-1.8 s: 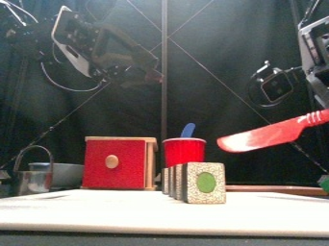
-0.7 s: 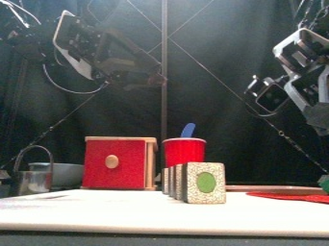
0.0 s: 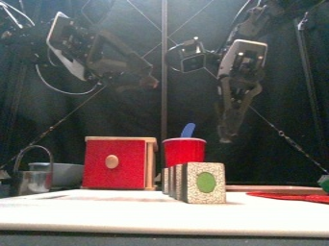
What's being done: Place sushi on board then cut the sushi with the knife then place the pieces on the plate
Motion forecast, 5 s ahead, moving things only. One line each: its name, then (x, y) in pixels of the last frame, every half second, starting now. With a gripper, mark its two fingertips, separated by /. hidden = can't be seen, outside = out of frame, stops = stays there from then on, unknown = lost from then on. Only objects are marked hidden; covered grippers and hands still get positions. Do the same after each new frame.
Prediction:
sushi piece with red centre: (176, 181) (176, 181) (176, 181) (177, 181) (214, 172) (238, 169) (237, 177) (234, 181) stops
robot's left gripper: (144, 79)/(134, 66) (118, 100)/(113, 90) (114, 105)/(109, 95) (112, 107)/(107, 98) (112, 108)/(107, 98) (112, 108)/(107, 98) (112, 105)/(106, 95) (114, 102)/(107, 91) (114, 100)/(107, 88) (120, 92)/(114, 79) (123, 91)/(119, 78)
robot's right gripper: (225, 121)/(218, 133) (184, 148)/(177, 153) (182, 155)/(176, 159) (180, 158)/(177, 161) (218, 145)/(217, 150) (236, 155)/(246, 158) (231, 162)/(245, 164) (223, 166)/(244, 169) (223, 152)/(243, 156) (225, 128)/(235, 137) (201, 133)/(196, 141)

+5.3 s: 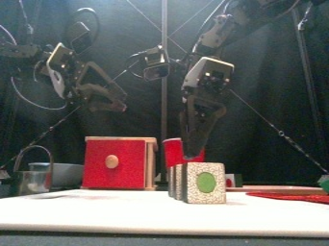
sushi piece with green centre: (184, 182) (184, 182) hidden hidden hidden (263, 163) (258, 175) (254, 179) (253, 181) stops
robot's left gripper: (118, 101)/(116, 89) (115, 107)/(114, 96) (114, 108)/(113, 97) (113, 110)/(112, 99) (110, 113)/(109, 103) (112, 110)/(111, 99) (113, 108)/(110, 98) stops
robot's right gripper: (195, 139)/(188, 145) (191, 145)/(183, 151) (190, 148)/(183, 154) (191, 164)/(185, 167) (212, 152)/(210, 156) (265, 155)/(272, 159) (251, 167)/(262, 169) (244, 172)/(259, 174) (239, 166)/(255, 169) (237, 165)/(258, 169) (239, 135)/(257, 143)

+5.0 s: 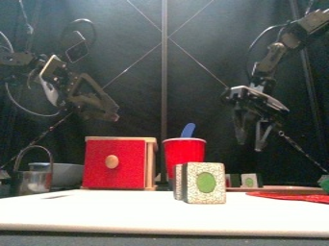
sushi piece with red centre: (192, 182) (192, 182) (192, 182) (192, 182) (216, 177) (247, 169) (271, 166) (273, 175) (270, 180) stops
robot's left gripper: (111, 108)/(108, 98) (113, 107)/(110, 96) (105, 112)/(103, 102) (101, 104)/(100, 92) (101, 105)/(100, 93) (100, 106)/(99, 94) (100, 106)/(99, 94) (100, 106)/(99, 94) (100, 106)/(99, 94) (100, 106)/(99, 94) (105, 100)/(105, 87)
robot's right gripper: (239, 135)/(257, 143) (211, 119)/(213, 134) (184, 133)/(182, 147) (193, 140)/(188, 153) (194, 163)/(190, 170) (220, 152)/(222, 158) (271, 157)/(279, 160) (266, 169)/(277, 171) (258, 176)/(274, 177) (258, 155)/(274, 158) (239, 110)/(241, 130)

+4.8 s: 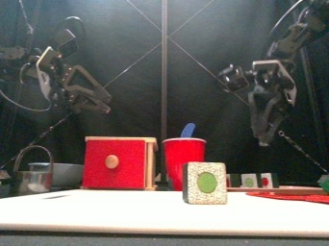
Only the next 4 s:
sushi piece with green centre: (205, 183) (205, 183) (205, 183) (202, 182) (240, 159) (289, 162) (290, 167) (291, 175) (291, 181)
robot's left gripper: (103, 103)/(102, 90) (106, 100)/(106, 86) (105, 101)/(106, 88) (105, 102)/(106, 88) (105, 102)/(105, 89) (105, 102)/(105, 89) (105, 89)/(102, 75) (102, 83)/(97, 68) (103, 81)/(98, 65)
robot's right gripper: (254, 122)/(261, 135) (205, 124)/(204, 139) (204, 146)/(193, 161) (203, 162)/(198, 168) (238, 148)/(241, 153) (282, 154)/(293, 156) (279, 162)/(292, 164) (281, 176)/(303, 180) (262, 141)/(282, 148)

